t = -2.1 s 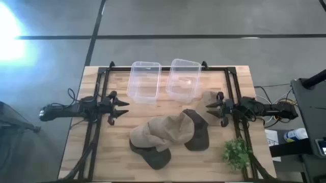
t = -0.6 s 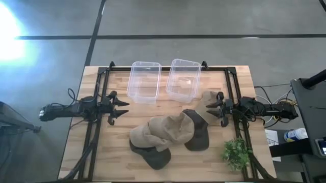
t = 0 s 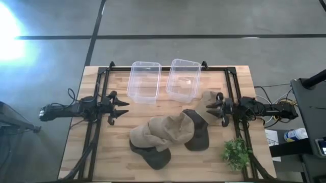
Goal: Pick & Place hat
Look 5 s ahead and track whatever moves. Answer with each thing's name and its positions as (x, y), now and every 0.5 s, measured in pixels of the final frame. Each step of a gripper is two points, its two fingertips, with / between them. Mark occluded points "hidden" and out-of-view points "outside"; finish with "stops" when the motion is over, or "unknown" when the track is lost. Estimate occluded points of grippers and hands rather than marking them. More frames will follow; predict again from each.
black cap: (195, 130) (195, 130) (195, 130) (195, 130) (195, 130) (195, 130) (195, 129) (195, 128) (194, 126) (189, 122) (185, 116)
tan cap: (172, 128) (172, 128) (172, 128) (172, 128) (172, 128) (172, 128) (172, 128) (173, 127) (172, 125) (171, 120) (171, 115)
robot's right gripper: (206, 112)/(206, 108) (211, 120)/(209, 118) (201, 104)/(201, 104) (201, 109)/(200, 109) (204, 134)/(205, 130) (207, 156)/(207, 151) (202, 159)/(201, 150) (197, 153)/(197, 145) (197, 141)/(199, 137) (201, 140)/(201, 140) (210, 100)/(210, 100)

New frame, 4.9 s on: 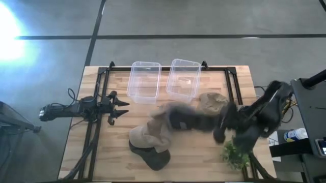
black cap: (185, 118) (184, 105) (184, 91) stops
black cap: (150, 153) (150, 153) (150, 153) (150, 153) (150, 153) (150, 153) (150, 153) (150, 153) (150, 153) (155, 153) (163, 153)
tan cap: (150, 136) (151, 135) (152, 135) (152, 135) (152, 135) (152, 135) (152, 135) (152, 135) (152, 135) (153, 133) (156, 130)
clear plastic bin: (183, 80) (184, 81) (185, 82) (185, 86) stops
robot's left gripper: (129, 105)/(129, 111) (129, 105)/(129, 111) (129, 105)/(129, 111) (129, 105)/(129, 111) (129, 105)/(129, 111) (129, 102)/(129, 108) (129, 104)/(128, 105) (130, 119)/(130, 119) (127, 132)/(129, 134) (132, 138)/(134, 141) (144, 150)/(145, 153)
robot's right gripper: (207, 114)/(207, 114) (205, 79)/(205, 79) (191, 85)/(192, 85) (181, 99)/(185, 95) (173, 108)/(178, 100) (183, 133)/(188, 127) (173, 150)/(178, 144) (172, 162)/(177, 157) (164, 172)/(169, 171) (156, 158)/(161, 158) (159, 150)/(161, 150)

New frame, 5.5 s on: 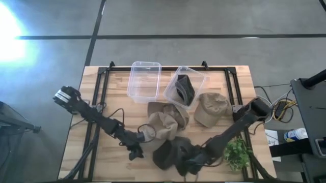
black cap: (171, 153) (177, 151) (173, 154) (167, 162) (165, 163) (164, 162) (164, 161) (164, 159) (163, 152) (163, 143) (183, 111)
tan cap: (158, 128) (157, 131) (156, 132) (155, 134) (154, 134) (154, 134) (154, 134) (154, 134) (154, 134) (154, 134) (159, 132)
robot's left gripper: (143, 153)/(143, 157) (144, 152)/(143, 156) (153, 136)/(151, 139) (163, 148)/(159, 150) (164, 156)/(159, 159) (170, 147)/(166, 152) (173, 145)/(169, 150) (168, 153)/(168, 154) (170, 149)/(170, 149) (168, 136)/(168, 136) (177, 102)/(177, 103)
robot's right gripper: (181, 163)/(181, 163) (194, 164)/(194, 164) (190, 160)/(190, 159) (187, 163)/(187, 162) (187, 163)/(186, 162) (188, 163)/(188, 162) (187, 162)/(187, 161) (185, 159)/(185, 158) (192, 161)/(191, 159) (193, 161)/(194, 152) (191, 130)/(198, 122)

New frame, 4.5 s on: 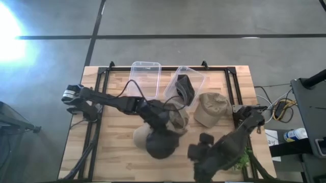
black cap: (163, 143) (183, 111) (181, 74) (188, 69) (191, 68) (188, 76) (185, 84) (183, 87) stops
robot's left gripper: (168, 136)/(168, 136) (177, 102)/(177, 103) (174, 68)/(174, 68) (184, 68)/(184, 68) (184, 65)/(184, 65) (179, 81)/(179, 81) (182, 87)/(183, 88) (171, 87)/(176, 90) (160, 104)/(162, 111) (145, 126)/(148, 132) (143, 123)/(147, 127)
robot's right gripper: (193, 161)/(194, 152) (191, 130)/(198, 122) (198, 125)/(205, 119) (202, 127)/(209, 122) (203, 128)/(210, 122) (203, 126)/(210, 121) (204, 126)/(211, 121) (204, 128)/(212, 123) (202, 137)/(209, 131) (185, 146)/(191, 142) (175, 147)/(181, 144)

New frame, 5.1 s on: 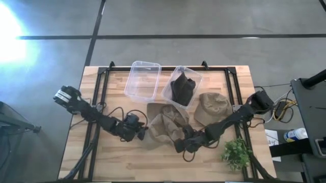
tan cap: (160, 132) (165, 142) (168, 146) (170, 146) (169, 147) (164, 153) (164, 153) (163, 152) (159, 148) (164, 150) (161, 148)
tan cap: (169, 115) (165, 117) (164, 116) (164, 116) (164, 116) (160, 116) (159, 116) (159, 116) (155, 115) (151, 115) (151, 115)
robot's left gripper: (145, 124)/(148, 128) (156, 142)/(159, 147) (159, 149)/(161, 156) (165, 133)/(166, 140) (160, 132)/(161, 139) (153, 147)/(154, 154) (156, 134)/(159, 140) (151, 136)/(154, 142) (147, 149)/(150, 154) (150, 147)/(153, 152) (151, 147)/(153, 152)
robot's right gripper: (174, 144)/(180, 142) (176, 133)/(182, 131) (175, 135)/(180, 131) (177, 160)/(183, 157) (173, 155)/(180, 153) (175, 138)/(181, 136) (173, 162)/(179, 160) (160, 169)/(165, 167) (165, 143)/(172, 141) (173, 153)/(179, 151) (173, 169)/(180, 168)

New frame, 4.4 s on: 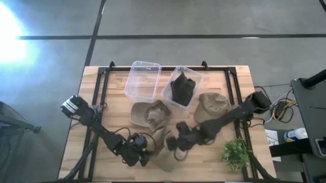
tan cap: (165, 150) (162, 148) (159, 146) (158, 146) (163, 142) (166, 97) (160, 85) (151, 84) (144, 83) stops
robot's left gripper: (150, 147)/(153, 152) (151, 146)/(153, 152) (150, 149)/(152, 155) (151, 148)/(153, 154) (150, 134)/(152, 141) (137, 123)/(139, 130) (135, 130)/(136, 138) (141, 113)/(142, 119) (137, 101)/(139, 107) (131, 97)/(134, 103) (134, 113)/(135, 118)
robot's right gripper: (169, 144)/(175, 142) (174, 170)/(181, 168) (166, 157)/(172, 157) (164, 152)/(164, 152) (170, 151)/(170, 151) (174, 104)/(174, 104) (160, 80)/(160, 80) (153, 77)/(153, 77) (146, 83)/(146, 83) (150, 80)/(154, 78) (156, 107)/(157, 102)

